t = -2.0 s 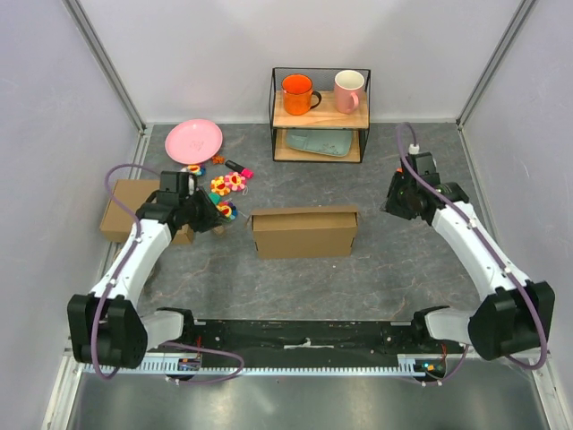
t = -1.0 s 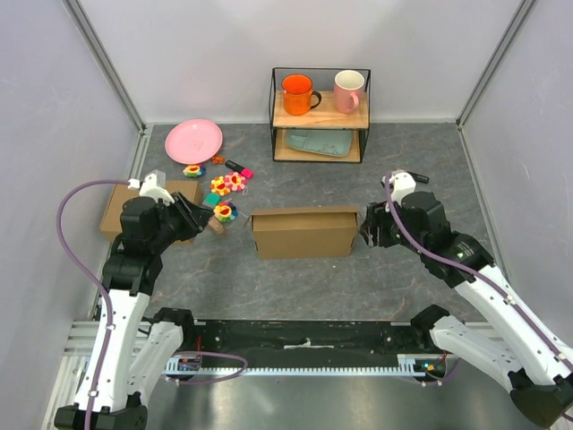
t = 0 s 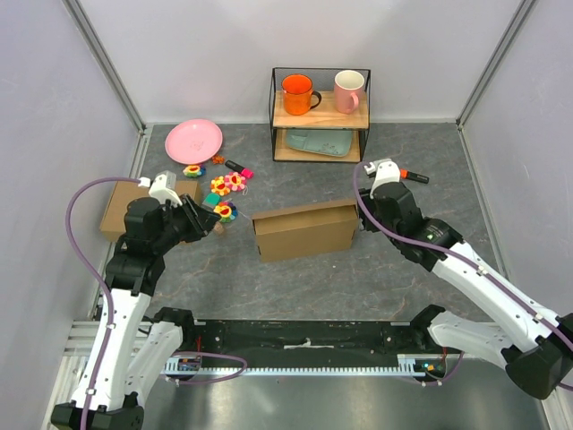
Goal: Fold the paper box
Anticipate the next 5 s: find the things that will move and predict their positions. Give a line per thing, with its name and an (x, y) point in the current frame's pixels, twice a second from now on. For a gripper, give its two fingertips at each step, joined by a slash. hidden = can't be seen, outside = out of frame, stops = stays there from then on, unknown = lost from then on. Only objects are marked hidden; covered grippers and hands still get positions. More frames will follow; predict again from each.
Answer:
robot's left gripper: (213, 216)/(218, 215) (215, 217)/(219, 216) (215, 217)/(220, 216) (234, 219)/(238, 219) (234, 206)/(255, 215) (246, 208)/(259, 214) (250, 207)/(255, 209) stops
robot's right gripper: (359, 211)/(376, 207) (358, 204)/(368, 202) (363, 203)/(363, 203) (364, 207)/(364, 207) (363, 208)/(363, 208) (362, 208)/(362, 208) (360, 209)/(360, 209) (359, 213)/(367, 211) (363, 211)/(369, 210) (366, 210)/(369, 210) (362, 210)/(362, 210)

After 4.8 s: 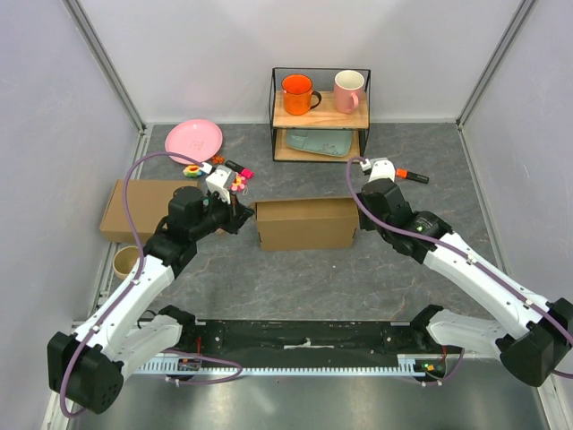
brown cardboard box: (307, 223) (307, 222) (308, 214) (309, 211) (315, 208) (319, 205) (316, 204) (314, 203) (315, 204) (324, 206) (326, 208)
robot's left gripper: (252, 209)/(252, 209) (250, 208)/(250, 208) (247, 201)/(247, 201) (251, 197)/(251, 197) (264, 193)/(264, 193) (265, 188)/(265, 188) (264, 186)/(264, 186) (262, 185)/(262, 185) (262, 185)/(262, 185) (267, 187)/(267, 187) (269, 188)/(269, 188)
robot's right gripper: (365, 210)/(365, 210) (360, 208)/(360, 208) (363, 209)/(363, 209) (364, 208)/(364, 208) (372, 199)/(372, 199) (370, 194)/(370, 194) (366, 191)/(366, 191) (361, 190)/(361, 190) (360, 190)/(360, 190) (374, 193)/(374, 193) (381, 196)/(381, 196)

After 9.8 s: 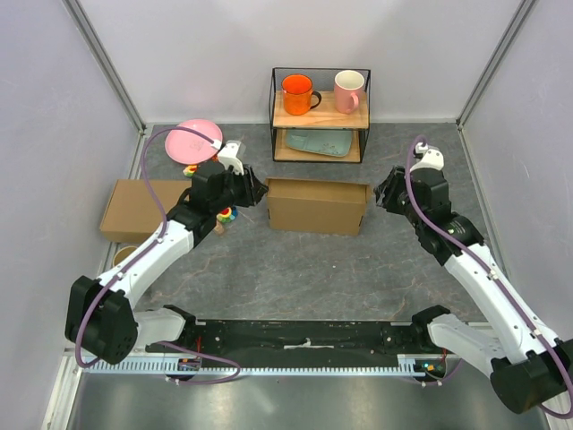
robot's left gripper: (260, 186)/(266, 187) (260, 187)/(267, 188) (261, 187)/(267, 188) (262, 188)/(268, 188) (259, 184)/(267, 185) (262, 169)/(269, 170) (266, 171)/(268, 171) (269, 174)/(269, 174) (269, 178)/(269, 178) (262, 186)/(267, 186) (259, 189)/(264, 189)
robot's right gripper: (376, 188)/(389, 191) (369, 189)/(378, 190) (371, 186)/(371, 186) (370, 194)/(370, 194) (370, 193)/(370, 193) (369, 193)/(369, 193) (368, 192)/(368, 192) (367, 193)/(367, 193) (366, 193)/(367, 193) (367, 191)/(380, 193) (369, 186)/(371, 186)

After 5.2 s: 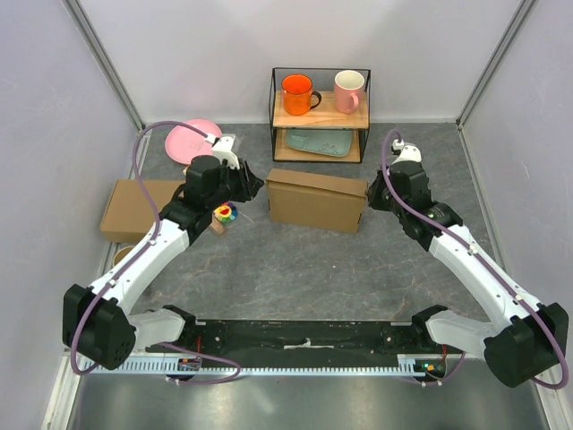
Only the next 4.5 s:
brown cardboard box: (316, 200) (316, 200) (316, 200) (316, 200) (315, 200) (315, 200) (314, 225) (313, 238) (311, 237) (308, 236)
robot's left gripper: (257, 181)/(262, 181) (268, 159)/(269, 159) (276, 172)/(276, 172) (276, 173)/(276, 173) (270, 165)/(271, 165) (275, 178)/(275, 178) (274, 227)/(274, 227) (251, 220)/(263, 220) (254, 251)/(268, 246) (242, 238)/(259, 230)
robot's right gripper: (368, 191)/(370, 191) (368, 190)/(369, 190) (369, 186)/(370, 186) (364, 190)/(364, 190) (363, 189)/(363, 189) (363, 189)/(363, 189) (364, 220)/(367, 220) (356, 216)/(373, 218) (350, 242)/(369, 247) (357, 234)/(379, 239)

